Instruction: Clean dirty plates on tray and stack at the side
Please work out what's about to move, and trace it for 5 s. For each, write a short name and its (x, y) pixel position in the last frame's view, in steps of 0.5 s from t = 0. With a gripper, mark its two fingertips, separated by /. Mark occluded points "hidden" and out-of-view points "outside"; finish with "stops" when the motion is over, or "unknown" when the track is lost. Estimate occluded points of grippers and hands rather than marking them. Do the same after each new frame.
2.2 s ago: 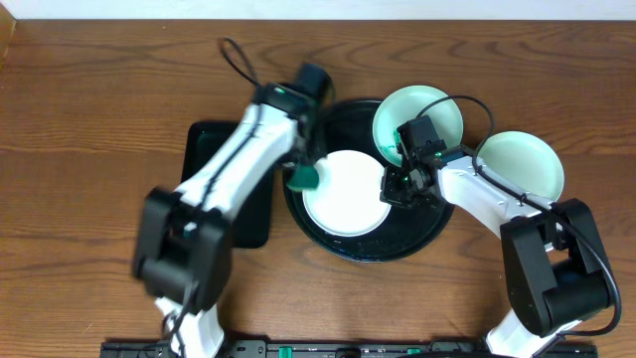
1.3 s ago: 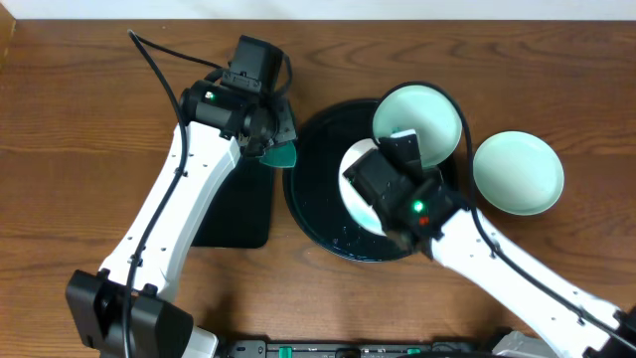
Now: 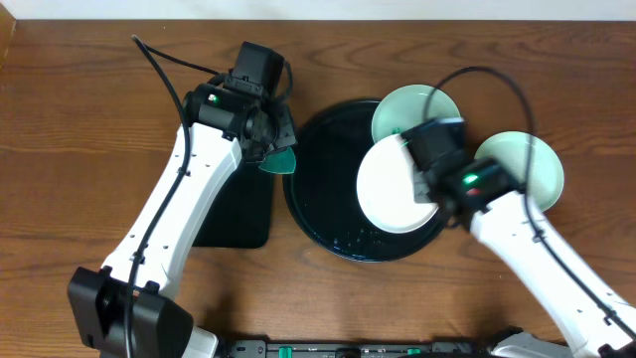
white plate: (399, 183) (519, 164) (560, 171) (518, 171) stops
mint green plate: (416, 126) (416, 126) (416, 126) (416, 126) (416, 126) (416, 126) (394, 149) (372, 172) (370, 177) stops
green sponge: (277, 159) (277, 159) (277, 159) (277, 159) (277, 159) (277, 160) (277, 160) (277, 160) (277, 161) (293, 171) (322, 182)
robot's left gripper: (273, 137)/(276, 137) (273, 137)/(276, 137) (274, 137)/(276, 137) (274, 137)/(276, 137) (273, 138)/(276, 137) (273, 138)/(276, 137) (273, 138)/(276, 137) (273, 139)/(276, 138) (273, 139)/(276, 138) (288, 151)/(291, 151) (333, 161)/(335, 160)
robot's right gripper: (446, 173)/(446, 173) (566, 188)/(566, 188) (596, 203)/(596, 203) (553, 194)/(563, 207) (530, 120)/(552, 131) (451, 129)/(479, 128) (448, 132)/(448, 132) (415, 170)/(415, 170) (402, 166)/(419, 164) (410, 174)/(410, 174) (408, 176)/(408, 176)

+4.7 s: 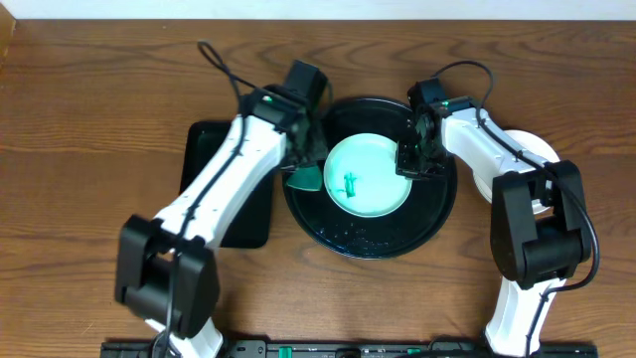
mint green plate: (368, 175) (368, 175) (368, 175) (367, 175) (366, 174) (366, 174) (364, 174) (362, 173) (366, 169) (378, 159) (390, 148)
green sponge: (304, 177) (335, 186) (364, 191) (368, 185) (366, 177) (365, 168) (352, 172) (339, 176) (326, 175) (312, 169) (299, 162)
robot's left gripper: (305, 157)/(308, 156) (341, 168)/(344, 168) (372, 176)/(374, 176) (344, 168)/(346, 167) (361, 175)/(363, 175) (366, 153)/(368, 153) (328, 174)/(330, 173) (356, 167)/(358, 167) (301, 155)/(304, 155) (292, 136)/(294, 136) (292, 140)/(295, 140)
robot's right gripper: (409, 176)/(409, 176) (408, 176)/(408, 176) (408, 176)/(408, 176) (408, 176)/(408, 176) (406, 175)/(406, 175) (406, 175)/(406, 175) (403, 173)/(403, 173) (403, 173)/(403, 173) (401, 174)/(401, 174) (419, 170)/(419, 170) (424, 142)/(424, 142)

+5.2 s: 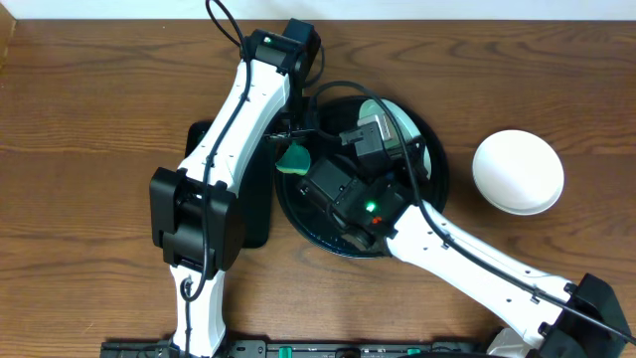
mint green plate: (395, 144) (411, 161) (535, 160) (526, 165) (518, 170) stops
green sponge: (293, 159) (293, 160) (291, 160) (280, 160) (269, 159) (224, 188) (216, 197) stops
robot's left gripper: (292, 140)/(295, 140) (292, 141)/(295, 141) (292, 141)/(295, 141) (292, 141)/(295, 141) (266, 140)/(269, 140) (210, 166)/(213, 165) (194, 183)/(230, 174) (188, 172)/(225, 161) stops
robot's right gripper: (422, 139)/(422, 139) (463, 154)/(463, 154) (589, 213)/(589, 213) (548, 179)/(561, 193) (509, 140)/(538, 158) (459, 144)/(493, 155) (444, 156)/(491, 163) (491, 167)/(556, 171) (543, 226)/(622, 232) (489, 186)/(551, 186) (467, 204)/(521, 201)

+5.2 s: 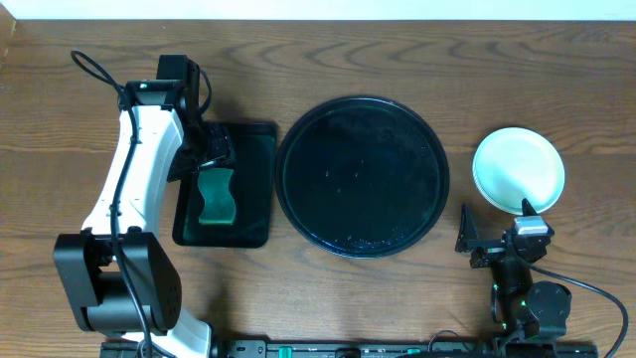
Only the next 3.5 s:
robot's left gripper: (188, 172)/(225, 161) (188, 172)/(225, 161) (186, 172)/(224, 161) (182, 119)/(226, 120) (182, 189)/(226, 193) (187, 201)/(230, 205) stops

